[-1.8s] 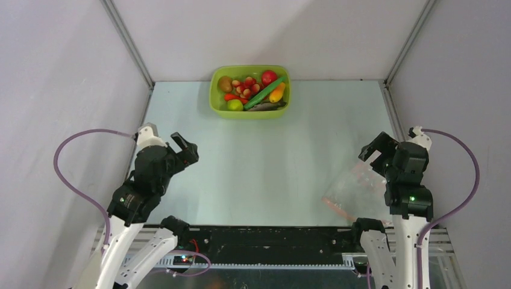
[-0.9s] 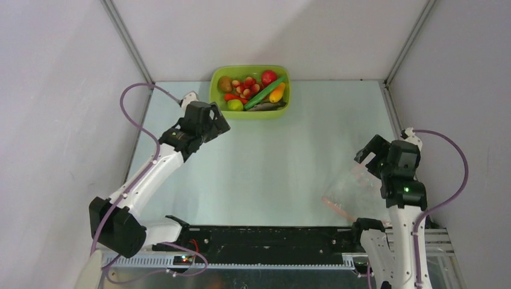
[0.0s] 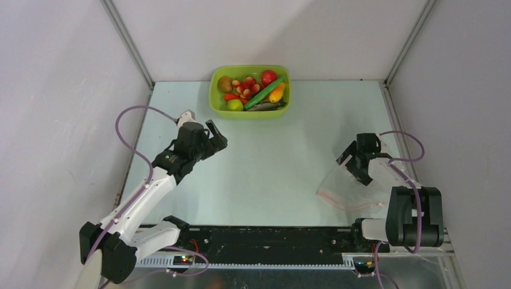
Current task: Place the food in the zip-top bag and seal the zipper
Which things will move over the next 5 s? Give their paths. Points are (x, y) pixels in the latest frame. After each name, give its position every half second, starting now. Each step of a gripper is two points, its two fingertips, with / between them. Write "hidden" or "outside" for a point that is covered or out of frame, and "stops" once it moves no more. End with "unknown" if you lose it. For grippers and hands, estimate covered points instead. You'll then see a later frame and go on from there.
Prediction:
clear zip-top bag: (354, 182) (343, 178) (345, 184) (330, 167) (314, 157) (311, 147) (302, 151) (295, 152) (295, 152) (293, 154) (252, 144)
left gripper: (210, 121)/(204, 129) (208, 123)/(202, 132) (208, 125)/(201, 134) (234, 141)/(225, 148) (288, 174)/(274, 188) (291, 176)/(279, 191) (285, 172)/(278, 187) (280, 170)/(276, 184) (280, 171)/(278, 181) (275, 170)/(274, 176) (238, 162)/(237, 166)
right gripper: (338, 161)/(365, 184) (313, 158)/(337, 171) (326, 168)/(332, 173) (320, 152)/(322, 155) (308, 143)/(310, 145) (303, 142)/(304, 144) (297, 146)/(298, 149) (292, 147)/(294, 151) (292, 146)/(294, 148) (295, 141)/(299, 153) (285, 154)/(297, 171)

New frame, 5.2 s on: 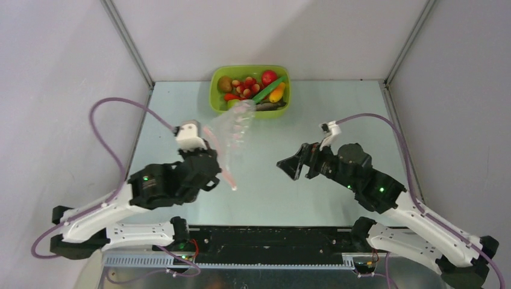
clear zip-top bag: (229, 137) (227, 166) (259, 170) (263, 173) (262, 173) (265, 167) (267, 168) (247, 155) (208, 156) (203, 161) (208, 160)
left gripper: (217, 158)/(217, 162) (257, 158)/(256, 162) (281, 162)/(279, 166) (278, 168)/(277, 172) (268, 167)/(267, 171) (252, 166)/(251, 170) (244, 165)/(243, 169) (228, 160)/(227, 164) (206, 157)/(205, 161) (207, 154)/(205, 157) (214, 151)/(212, 154)
right gripper: (277, 164)/(294, 179) (276, 164)/(293, 181) (282, 161)/(290, 176) (282, 161)/(287, 173) (278, 167)/(284, 176) (283, 166)/(286, 171) (283, 165)/(286, 168) (263, 155)/(276, 166) (258, 132)/(276, 146) (284, 109)/(290, 115) (283, 103)/(287, 108)

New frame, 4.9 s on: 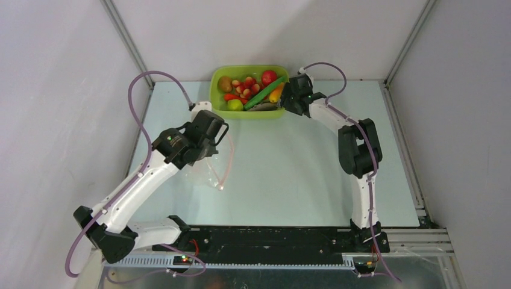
clear zip-top bag: (206, 161) (218, 152) (215, 158) (183, 154) (202, 156) (210, 157) (212, 157) (215, 158) (217, 160) (220, 161) (222, 162)
green plastic tub: (250, 92) (253, 100) (273, 123) (306, 143) (312, 146) stops
green pear: (235, 105) (239, 119) (258, 143) (286, 161) (291, 164) (291, 164) (291, 164) (292, 163) (293, 160) (280, 149) (257, 151)
orange-red carrot: (236, 99) (238, 111) (257, 133) (288, 150) (293, 152) stops
long green pepper: (264, 93) (265, 101) (286, 124) (320, 145) (325, 149) (325, 149) (325, 149) (330, 147) stops
brown potato: (225, 84) (223, 98) (241, 118) (274, 131) (279, 133) stops
bunch of small red fruit: (246, 88) (245, 98) (265, 119) (299, 137) (304, 140) stops
red tomato: (269, 77) (266, 84) (287, 105) (323, 125) (329, 129) stops
yellow-orange mango: (277, 93) (278, 98) (299, 120) (333, 143) (339, 148) stops
grey fish: (266, 106) (270, 115) (291, 139) (321, 162) (325, 166) stops
left gripper: (214, 151)/(212, 154) (213, 150)/(211, 153) (194, 155)/(192, 158) (183, 154)/(181, 158) (215, 146)/(212, 148) (224, 146)/(221, 148) (225, 148)/(222, 150) (228, 150)/(225, 152) (230, 151)/(227, 154) stops
right gripper: (281, 102)/(286, 108) (292, 107)/(296, 112) (315, 132)/(318, 136) (348, 160)/(352, 162) (350, 161)/(360, 169) (325, 162)/(340, 167) (290, 167)/(307, 169) (285, 168)/(299, 170) (285, 165)/(299, 168) (273, 155)/(286, 164) (252, 158)/(267, 166)

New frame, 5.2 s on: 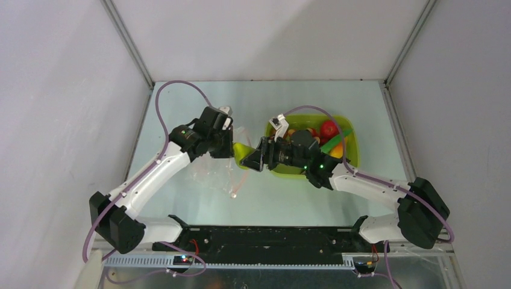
clear zip-top bag: (222, 162) (225, 161) (227, 161) (233, 162) (235, 163) (239, 162) (242, 159) (250, 151) (235, 149) (214, 145) (192, 143)
green pear: (245, 155) (250, 157) (251, 157) (248, 155) (242, 169) (240, 169) (238, 169) (244, 167) (228, 161) (214, 158) (187, 157)
left gripper: (232, 155)/(230, 156) (236, 153)/(233, 156) (240, 153)/(238, 156) (242, 155)/(239, 157) (242, 155)/(240, 158) (244, 155)/(241, 157) (240, 152)/(237, 154) (228, 146)/(226, 148) (218, 142)/(217, 144) (203, 145)/(202, 148) (186, 145)/(185, 148)
right gripper: (241, 161)/(258, 169) (245, 163)/(259, 170) (246, 162)/(258, 169) (244, 156)/(255, 162) (245, 156)/(257, 163) (250, 155)/(260, 164) (259, 156)/(266, 164) (269, 151)/(274, 157) (255, 155)/(267, 168) (275, 156)/(285, 168) (281, 160)/(293, 161)

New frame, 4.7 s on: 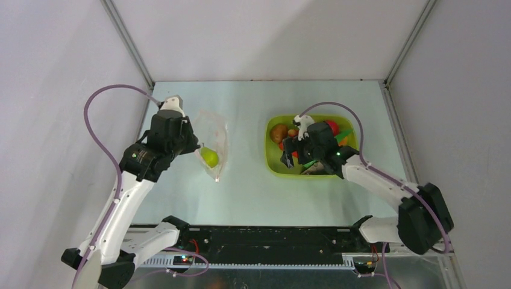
clear zip-top bag: (209, 145) (182, 141) (204, 152) (213, 153) (222, 149) (228, 153) (232, 157) (235, 159) (238, 160) stops
green pear: (209, 156) (174, 158) (187, 164) (196, 165) (205, 163) (210, 165) (214, 169) (216, 174) (218, 174) stops
orange-red carrot: (294, 150) (293, 152) (287, 155) (289, 147) (283, 149) (263, 160) (246, 157) (236, 162) (232, 169) stops
left gripper: (199, 145)/(197, 148) (179, 145)/(177, 148) (208, 145)/(205, 148) (219, 143)/(217, 146) (228, 139)/(226, 142) (234, 144)/(232, 147) (238, 149)/(236, 152) (241, 152)/(239, 154) stops
right gripper: (282, 159)/(290, 168) (281, 161)/(295, 157) (284, 159)/(293, 156) (288, 152)/(295, 151) (281, 154)/(290, 158) (260, 164)/(268, 168) (243, 159)/(250, 163) (241, 149)/(253, 154) (244, 146)/(259, 154) (279, 144)/(292, 156) (324, 148)/(334, 159)

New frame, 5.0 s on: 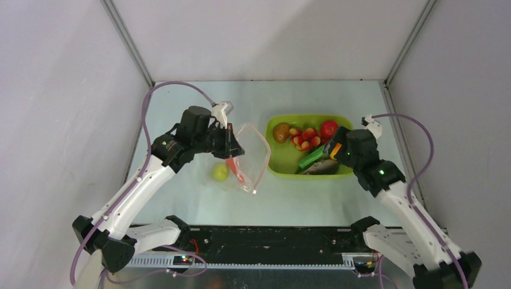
long green pepper: (323, 150) (323, 150) (323, 150) (324, 150) (328, 148) (335, 142) (311, 133) (272, 125) (258, 139) (254, 150) (252, 156)
right gripper: (324, 149)/(334, 159) (322, 148)/(332, 158) (322, 146)/(330, 156) (320, 147)/(328, 155) (323, 144)/(330, 154) (329, 137)/(333, 152) (303, 127)/(308, 148) (264, 119)/(270, 144) (250, 135)/(257, 157) (245, 143)/(251, 163) (242, 147)/(248, 166)

